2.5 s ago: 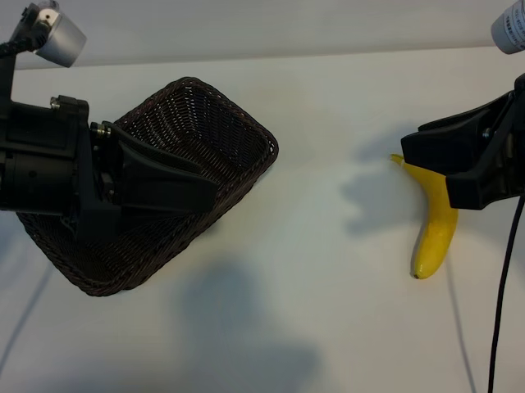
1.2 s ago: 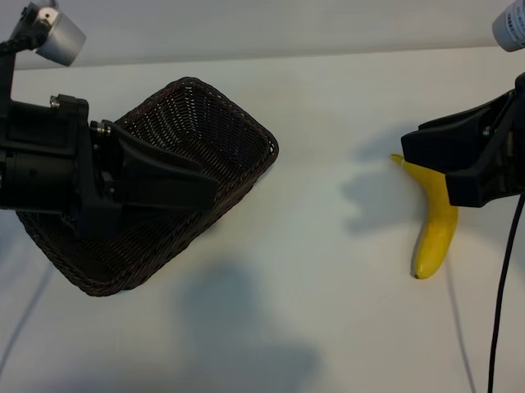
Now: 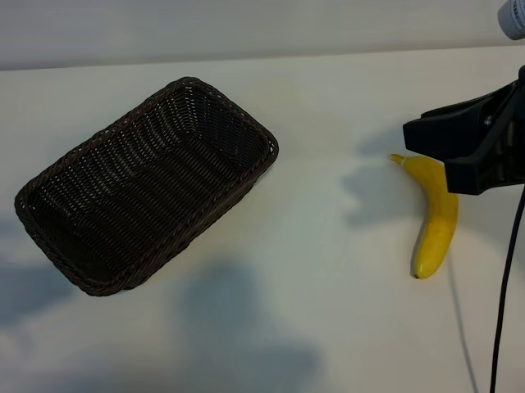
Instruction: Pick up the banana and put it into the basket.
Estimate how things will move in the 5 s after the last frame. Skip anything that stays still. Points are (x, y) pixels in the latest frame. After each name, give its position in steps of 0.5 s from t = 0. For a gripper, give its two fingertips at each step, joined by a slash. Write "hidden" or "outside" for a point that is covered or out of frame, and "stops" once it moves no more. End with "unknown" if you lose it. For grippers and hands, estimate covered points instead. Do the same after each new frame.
robot's left gripper: outside outside outside outside outside outside/(16, 225) outside outside/(10, 239) outside/(17, 233) outside/(21, 234) (24, 235)/(44, 213)
robot's right gripper: (410, 136)/(426, 127) (411, 130)/(427, 121) (411, 126)/(428, 117) stops

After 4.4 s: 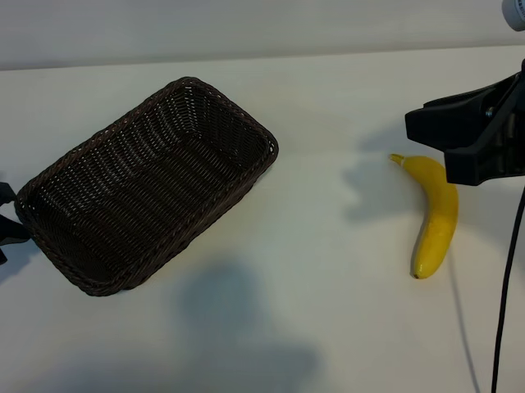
dark brown wicker basket: (148, 187) (148, 187) (149, 186) (150, 186) (151, 186) (150, 186) (148, 188) (153, 163) (158, 153) (183, 154) (215, 153)
robot's left gripper: outside/(21, 234) (23, 236)/(43, 215) (31, 241)/(50, 219) (31, 241)/(50, 220) (35, 248)/(54, 226) (37, 252)/(55, 230) (44, 245)/(51, 236) (41, 215)/(48, 207) (31, 181)/(39, 174) (54, 163)/(62, 158) (119, 150)/(128, 146)

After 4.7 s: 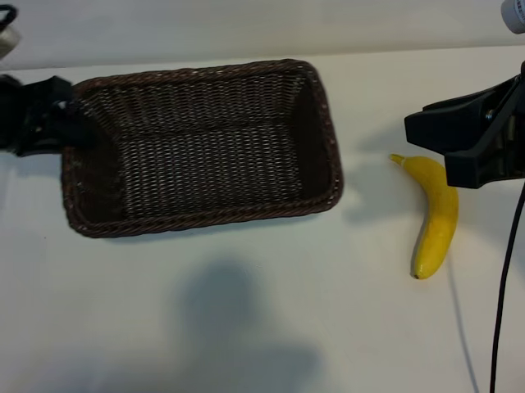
dark brown wicker basket: (203, 148) (225, 157) (247, 165) (261, 171) (263, 176) (265, 178) (266, 180) (269, 180) stops
robot's left gripper: (81, 146)/(89, 141) (135, 154)/(143, 150) (146, 162)/(154, 157) (151, 160)/(159, 156) (156, 168)/(164, 164) (157, 172)/(165, 167) (160, 173)/(167, 168) (157, 178)/(177, 164) (141, 155)/(166, 140) (97, 105)/(127, 93) (104, 121)/(130, 112)

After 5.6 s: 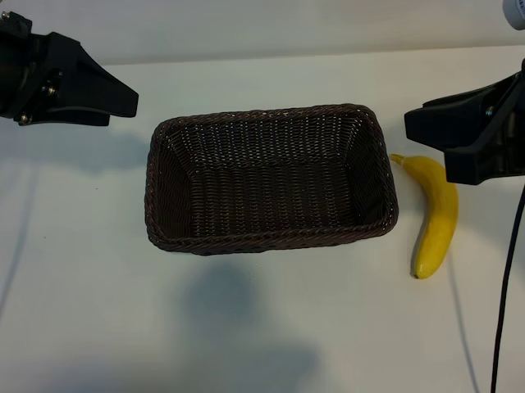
robot's left gripper: (108, 114)/(134, 105) (132, 142)/(157, 136) (134, 144)/(158, 140) (134, 143)/(158, 140) (134, 143)/(158, 140) (135, 141)/(159, 140) (142, 136)/(164, 134) (142, 136)/(164, 134) (144, 133)/(166, 132) stops
robot's right gripper: (411, 125)/(427, 116) (411, 125)/(427, 116) (412, 115)/(428, 107) (417, 107)/(424, 104) (406, 123)/(429, 112) (493, 68)/outside (515, 54)/outside (496, 106)/outside (488, 138)/(516, 141) (468, 167)/(494, 169) (439, 183)/(465, 183)

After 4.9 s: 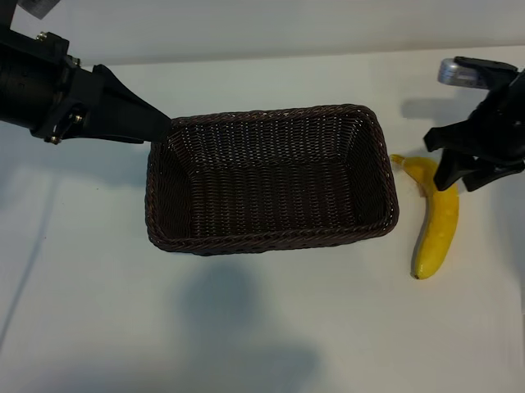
yellow banana: (436, 211) (436, 211) (436, 211) (436, 212) (435, 212) (434, 213) (435, 214) (440, 207) (466, 162) (477, 123) (411, 129)
robot's left gripper: (145, 132)/(166, 131) (132, 121)/(154, 124) (110, 134)/(137, 135) (152, 140)/(174, 134) (154, 136)/(176, 130) (154, 135)/(176, 129) (155, 131)/(177, 125) (155, 130)/(177, 124) stops
robot's right gripper: (442, 183)/(468, 184) (440, 174)/(467, 174) (439, 185)/(469, 186) (438, 185)/(467, 185) (434, 193)/(462, 194) (424, 198)/(453, 198) (423, 199)/(450, 199) (425, 203)/(451, 203) (455, 147)/(484, 144) (463, 101)/(491, 105) (386, 107)/(411, 111)

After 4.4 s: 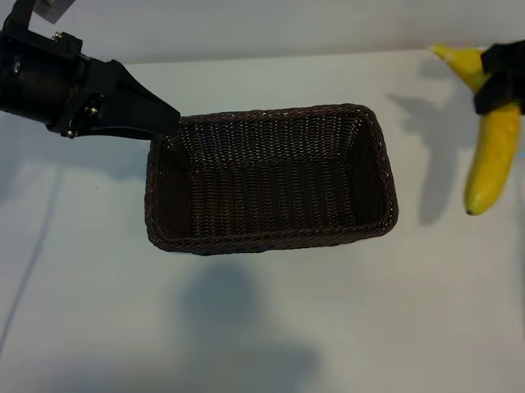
yellow banana: (490, 122) (424, 128) (359, 134) (327, 149) (318, 172) (309, 194) (295, 202) stops
robot's left gripper: (155, 128)/(177, 124) (155, 126)/(177, 122) (157, 126)/(178, 121) (161, 124)/(181, 119) (162, 125)/(182, 120) (162, 125)/(182, 119) (162, 125)/(182, 120) (175, 107)/(191, 101) (206, 98)/(219, 93) (195, 140)/(213, 136) (208, 147)/(226, 139)
robot's right gripper: (481, 107)/(511, 110) (401, 99)/(426, 103) (336, 120)/(359, 125) (296, 146)/(319, 148) (294, 146)/(317, 148) (290, 146)/(321, 148) (293, 135)/(321, 135) (330, 107)/(354, 103) (377, 66)/(400, 67) stops

